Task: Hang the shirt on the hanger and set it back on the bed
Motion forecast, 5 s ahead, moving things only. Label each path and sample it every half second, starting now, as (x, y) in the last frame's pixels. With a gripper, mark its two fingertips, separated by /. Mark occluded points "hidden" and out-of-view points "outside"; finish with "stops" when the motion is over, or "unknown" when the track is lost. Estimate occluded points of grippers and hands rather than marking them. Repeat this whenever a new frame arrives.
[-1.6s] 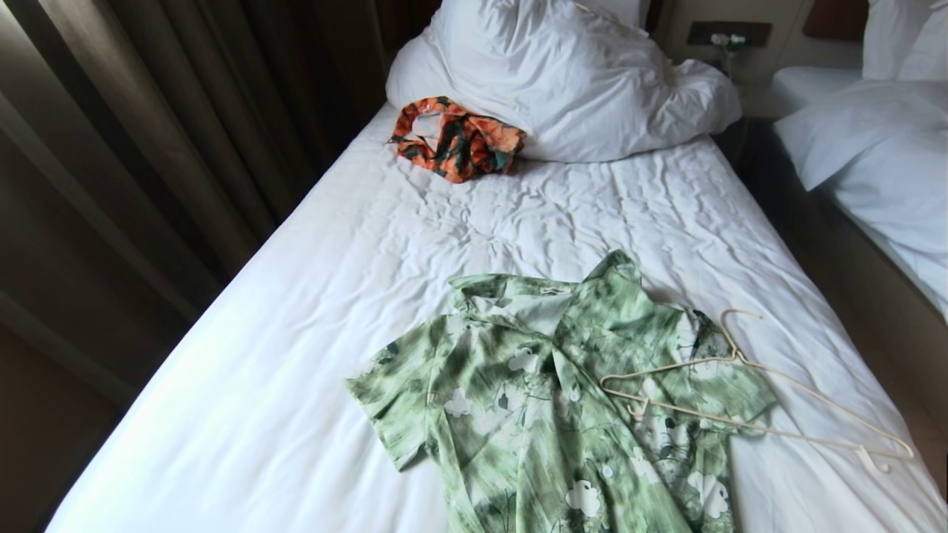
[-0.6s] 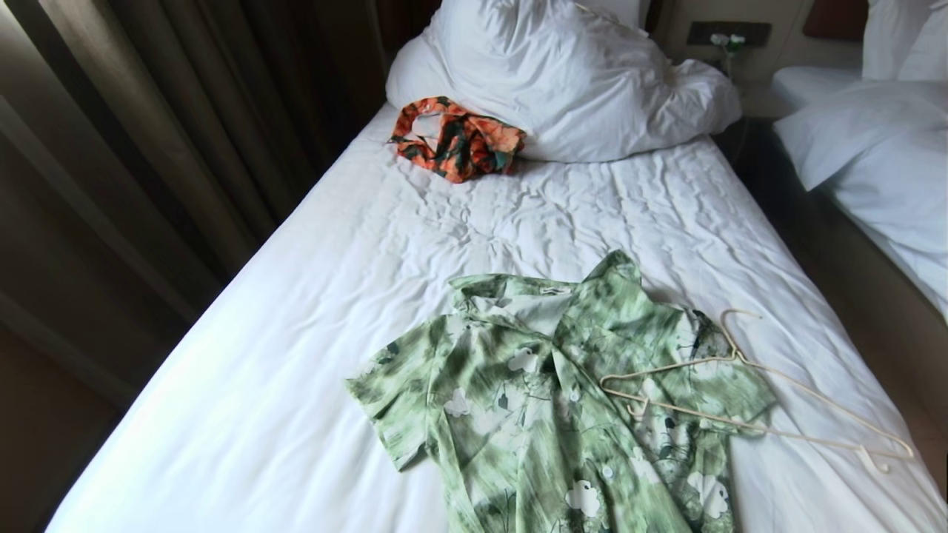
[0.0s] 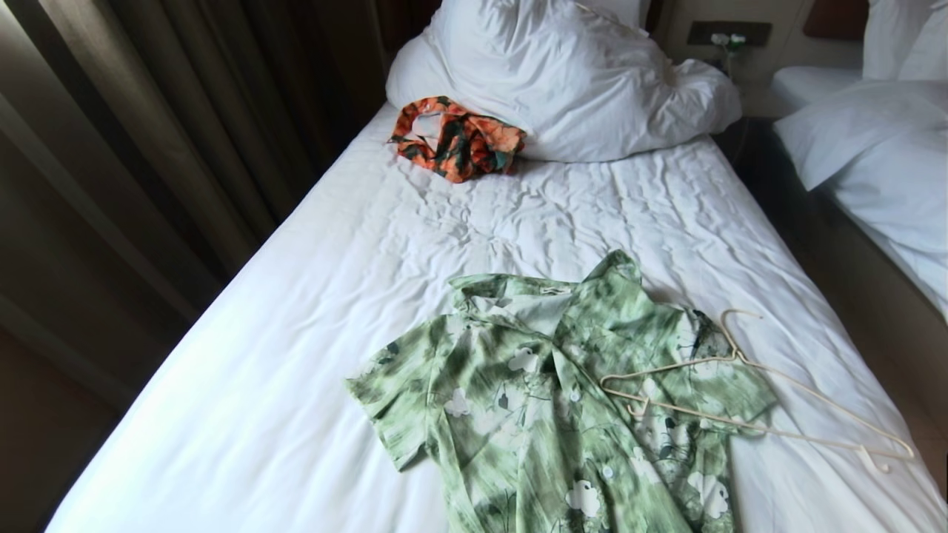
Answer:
robot's right gripper: outside (889, 281)/(890, 281) (833, 306)/(834, 306) (803, 345)/(803, 345) (796, 357)/(796, 357) (795, 365)/(795, 364) (801, 368)/(802, 354) (787, 387)/(782, 366) (779, 400)/(766, 377) (790, 438)/(772, 409) (792, 450)/(768, 418)

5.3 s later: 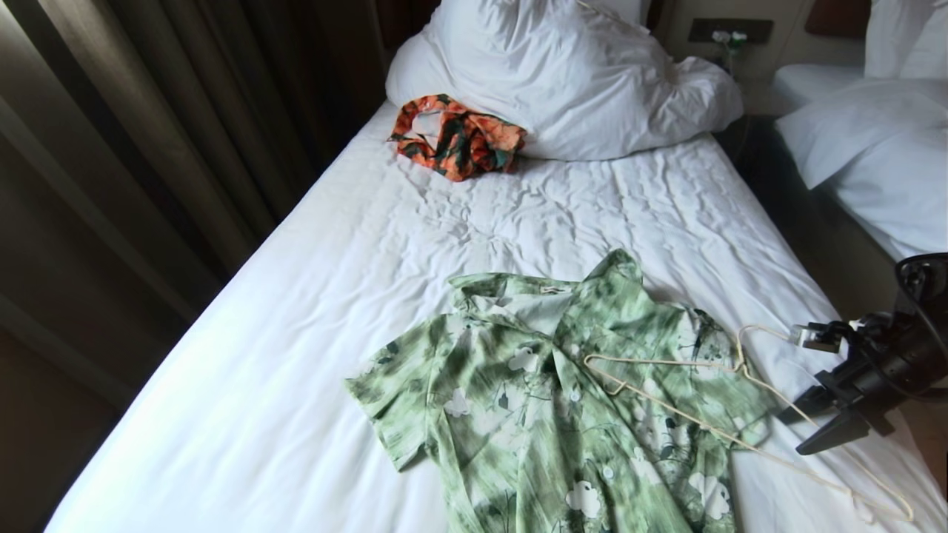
cream wire hanger: (748, 412) (748, 419) (770, 425) (812, 416) (828, 379) (820, 339) (802, 304) (811, 287) (823, 282) stops
robot's left gripper: outside outside outside outside outside outside outside outside outside (118, 502)/(119, 502) (286, 399)/(287, 399)
robot's right gripper: (789, 446)/(770, 419) (782, 428)/(781, 428) (807, 420)/(806, 419) (871, 419)/(870, 418) (878, 382)/(877, 380) (858, 339)/(857, 338) (840, 311)/(839, 309) (864, 296)/(864, 294) (873, 288)/(873, 287) stops

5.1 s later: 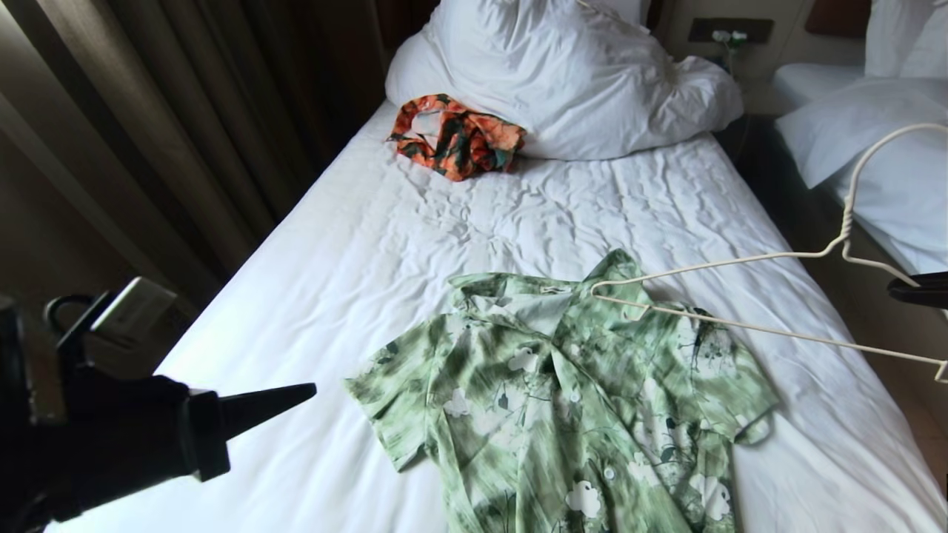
green floral shirt: (570, 403) (570, 403) (570, 403) (570, 403) (570, 403) (570, 403) (570, 403) (571, 401) (576, 400) (589, 400) (594, 400)
cream wire hanger: (818, 280) (817, 279) (815, 279) (813, 278) (813, 278) (815, 278) (815, 278) (806, 277) (782, 280) (772, 281) (747, 281)
robot's left gripper: (307, 390)/(308, 390) (411, 351)/(412, 350) (453, 312)/(454, 312) (445, 312)/(470, 305) (449, 313)/(487, 302) (466, 310)/(509, 297) (473, 307)/(514, 296) (489, 296)/(490, 295) (526, 289)/(527, 289) (573, 284)/(574, 284) (590, 282)/(592, 281)
robot's right gripper: (877, 284)/(877, 282) (878, 281)/(877, 279) (876, 280)/(876, 279) (874, 277)/(873, 276) (873, 277)/(872, 276) (875, 276)/(874, 274) (876, 273)/(876, 272) (867, 274)/(867, 272) (839, 276)/(838, 274) (825, 276)/(825, 275) (799, 276)/(799, 275)

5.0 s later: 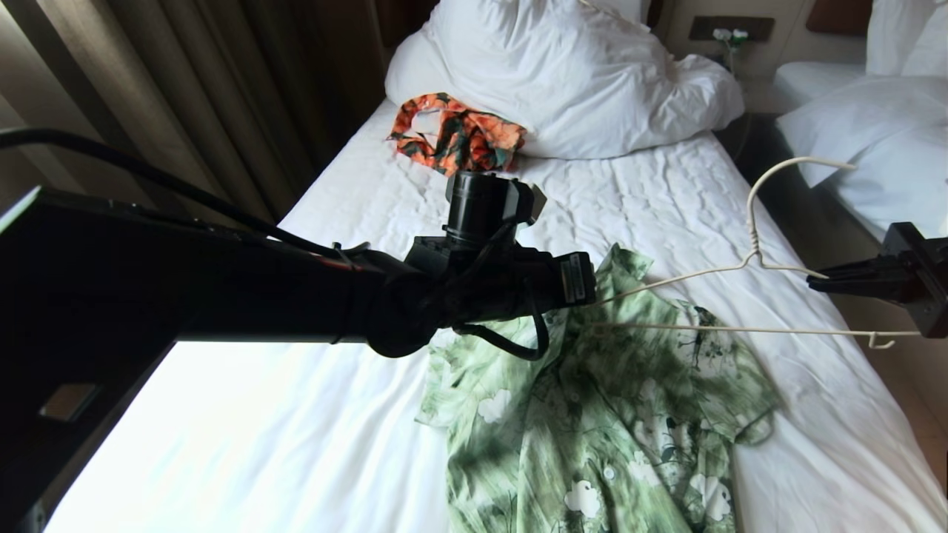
green floral shirt: (594, 400) (597, 401) (597, 401) (598, 401) (601, 401) (613, 400) (623, 400) (631, 405) (637, 412) (641, 418) (643, 423)
cream wire hanger: (747, 281) (735, 273) (731, 267) (726, 261) (719, 257) (707, 270) (696, 286) (694, 303) (697, 316) (699, 333) (701, 345)
robot's left gripper: (590, 282)/(592, 281) (602, 295)/(603, 295) (588, 306)/(589, 306) (605, 301)/(606, 301) (616, 292)/(617, 291) (643, 272)/(644, 272) (715, 285)/(716, 285) (763, 296)/(765, 297) (793, 299)/(796, 299) (757, 310)/(792, 318) (741, 330)/(838, 354)
robot's right gripper: (799, 276)/(799, 275) (793, 263)/(792, 262) (797, 255)/(796, 253) (781, 247)/(780, 246) (773, 242)/(772, 240) (759, 254)/(758, 253) (750, 273)/(750, 272) (745, 286)/(744, 285) (743, 301)/(742, 300) (739, 322)/(739, 320) (736, 341)/(736, 340)

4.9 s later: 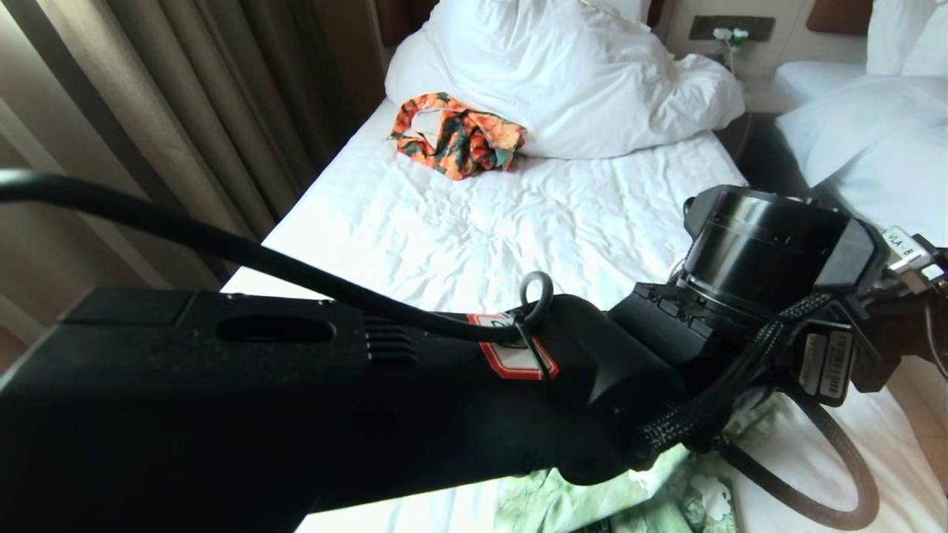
cream wire hanger: (702, 342) (697, 354) (691, 360) (688, 360) (686, 360) (684, 359) (683, 359) (683, 361) (685, 366) stops
robot's left gripper: (740, 320)/(825, 339) (735, 356)/(856, 389) (750, 406)/(769, 412) (678, 422)/(680, 422) (607, 367)/(649, 390) (603, 338)/(659, 392) (603, 324)/(660, 381) (629, 328)/(688, 389) (649, 350)/(696, 399) (669, 369)/(674, 374) (670, 366)/(674, 371)

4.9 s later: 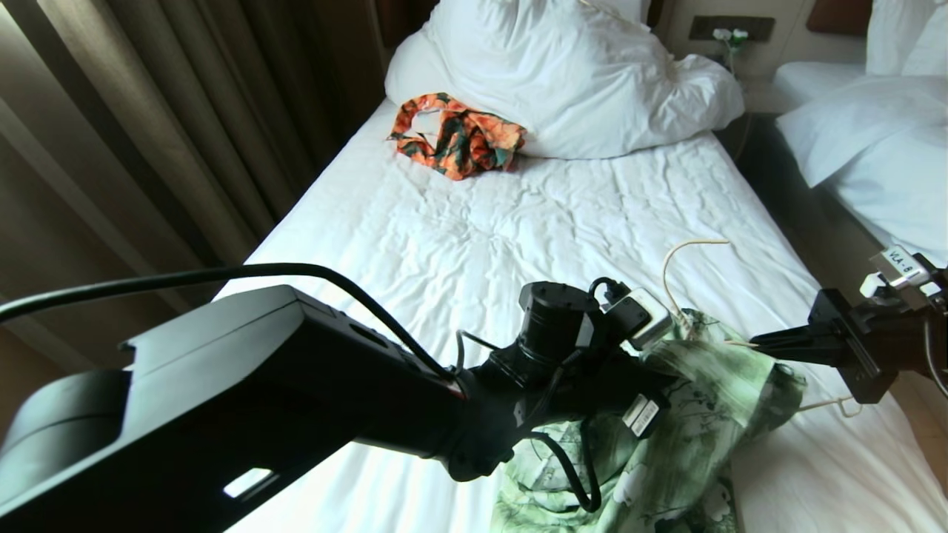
green floral shirt: (646, 429) (653, 428) (653, 425) (652, 422) (660, 420) (698, 446) (734, 484) (704, 483) (648, 455) (608, 426) (596, 407)
cream wire hanger: (689, 369) (705, 373) (711, 380) (716, 388) (731, 389) (767, 407) (794, 442) (754, 443) (676, 398) (626, 343) (616, 312)
robot's left gripper: (670, 367)/(674, 372) (670, 357)/(675, 361) (662, 337)/(668, 341) (645, 333)/(652, 337) (661, 326)/(667, 330) (719, 350)/(728, 356) (774, 429)/(784, 437) (729, 442)/(737, 450) (655, 374)/(662, 378) (611, 328)/(617, 332) (605, 305)/(611, 308)
robot's right gripper: (742, 343)/(741, 342) (771, 336)/(771, 335) (834, 337)/(834, 336) (915, 341)/(914, 339) (919, 351)/(917, 349) (898, 353)/(897, 351) (887, 356)/(886, 355) (895, 348)/(893, 346) outside outside outside

